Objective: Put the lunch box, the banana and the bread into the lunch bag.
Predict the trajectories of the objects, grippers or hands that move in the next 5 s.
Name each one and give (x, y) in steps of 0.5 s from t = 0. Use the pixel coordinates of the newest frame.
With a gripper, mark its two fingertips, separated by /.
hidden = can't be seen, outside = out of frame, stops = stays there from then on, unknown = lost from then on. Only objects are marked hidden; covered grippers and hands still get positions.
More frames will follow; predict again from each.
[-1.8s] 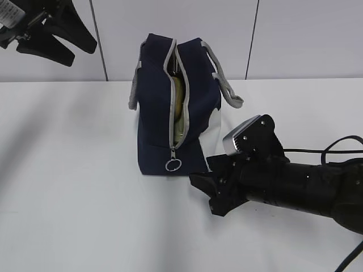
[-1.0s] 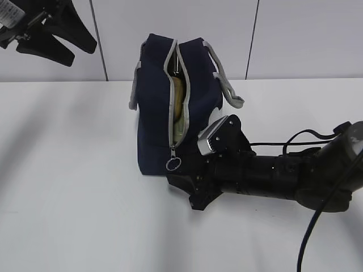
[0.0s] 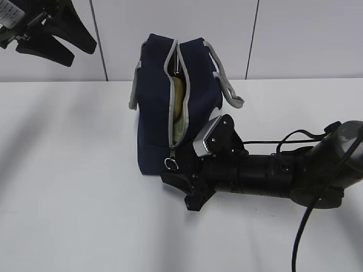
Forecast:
navy and white lunch bag: (176, 105) (176, 105) (176, 105) (176, 105) (176, 105) (176, 105) (177, 105) (177, 104) (174, 104) (175, 95) (173, 91)
robot's left gripper: (76, 61)/(94, 51) (76, 61)/(94, 51) (74, 62)/(92, 53) (73, 63)/(92, 53) (73, 63)/(92, 53) (73, 63)/(92, 53) (73, 63)/(92, 53) (73, 63)/(92, 53) (72, 63)/(90, 55) (77, 60)/(95, 51) (84, 56)/(99, 48)
robot's right gripper: (160, 182)/(169, 168) (165, 177)/(171, 168) (167, 175)/(173, 168) (171, 171)/(171, 171) (173, 163)/(173, 163) (172, 154)/(172, 154) (174, 140)/(174, 140) (171, 122)/(171, 122) (155, 97)/(155, 97) (160, 60)/(160, 60) (157, 42)/(157, 42)

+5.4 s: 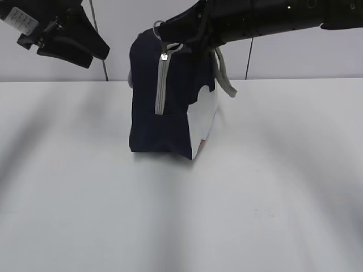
navy and white lunch bag: (172, 91) (172, 90) (173, 90) (174, 88) (171, 92) (167, 97) (168, 99) (170, 101) (170, 102) stops
robot's left gripper: (95, 64)/(109, 57) (120, 59)/(130, 53) (142, 72)/(151, 68) (147, 73)/(148, 73) (142, 86)/(142, 86) (131, 92)/(131, 92) (130, 95)/(130, 95) (136, 101)/(137, 101) (140, 105)/(140, 105) (139, 106)/(139, 106) (136, 108)/(136, 108)
robot's right gripper: (159, 31)/(159, 31) (158, 24)/(158, 24) (157, 23)/(157, 23) (156, 18)/(156, 18) (155, 15)/(155, 15) (155, 16)/(155, 16) (156, 7)/(156, 7) (167, 4)/(167, 4) (171, 9)/(171, 9) (169, 13)/(169, 13) (165, 12)/(165, 12)

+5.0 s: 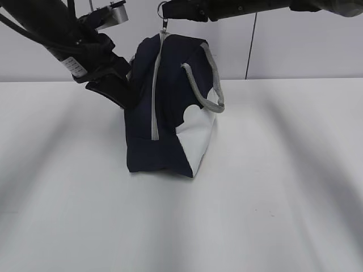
navy and white lunch bag: (169, 104) (170, 104) (170, 105) (170, 106) (170, 107) (170, 109) (170, 111) (169, 113) (164, 114) stops
robot's left gripper: (136, 108)/(136, 108) (137, 113)/(137, 113) (137, 112)/(137, 112) (136, 114)/(136, 114) (135, 115)/(135, 115) (136, 115)/(136, 115) (135, 116)/(135, 116) (117, 70)/(129, 69) (122, 37)/(135, 34) (135, 46)/(148, 38) (144, 50)/(154, 41)
robot's right gripper: (164, 10)/(164, 10) (165, 7)/(165, 7) (171, 1)/(171, 1) (179, 16)/(179, 16) (181, 26)/(181, 26) (183, 37)/(183, 37) (179, 38)/(179, 38) (173, 43)/(173, 43) (159, 50)/(159, 50) stops

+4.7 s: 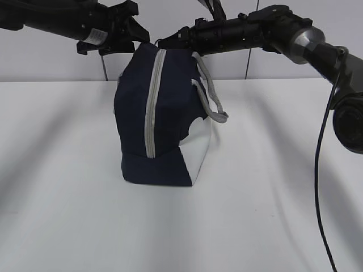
robot's left gripper: (140, 48)/(152, 39) (149, 48)/(154, 43) (156, 50)/(156, 50) (157, 42)/(158, 42) (159, 38)/(159, 38) (161, 42)/(162, 42) (161, 43)/(162, 42) (160, 42)/(160, 42) (145, 26)/(159, 19) (127, 27)/(144, 21) (97, 23)/(117, 19)
robot's right gripper: (158, 50)/(158, 50) (158, 49)/(158, 49) (158, 42)/(158, 42) (170, 28)/(170, 28) (170, 29)/(170, 29) (173, 39)/(173, 39) (173, 52)/(173, 52) (173, 53)/(173, 53) (173, 44)/(181, 47) (173, 36)/(182, 39) (173, 5)/(184, 9)

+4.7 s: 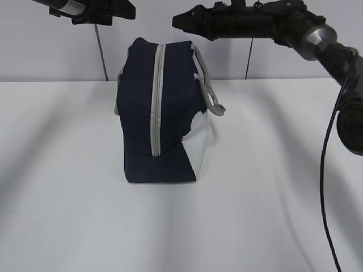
robot's left gripper: (117, 19)/(135, 14) (84, 26)/(104, 22) (26, 19)/(50, 15) outside outside outside stops
robot's right gripper: (173, 22)/(182, 25) outside/(186, 1) outside outside (215, 10)/(232, 15) (242, 35)/(262, 36) (288, 48)/(311, 48) (325, 91)/(350, 89) (356, 117)/outside outside outside

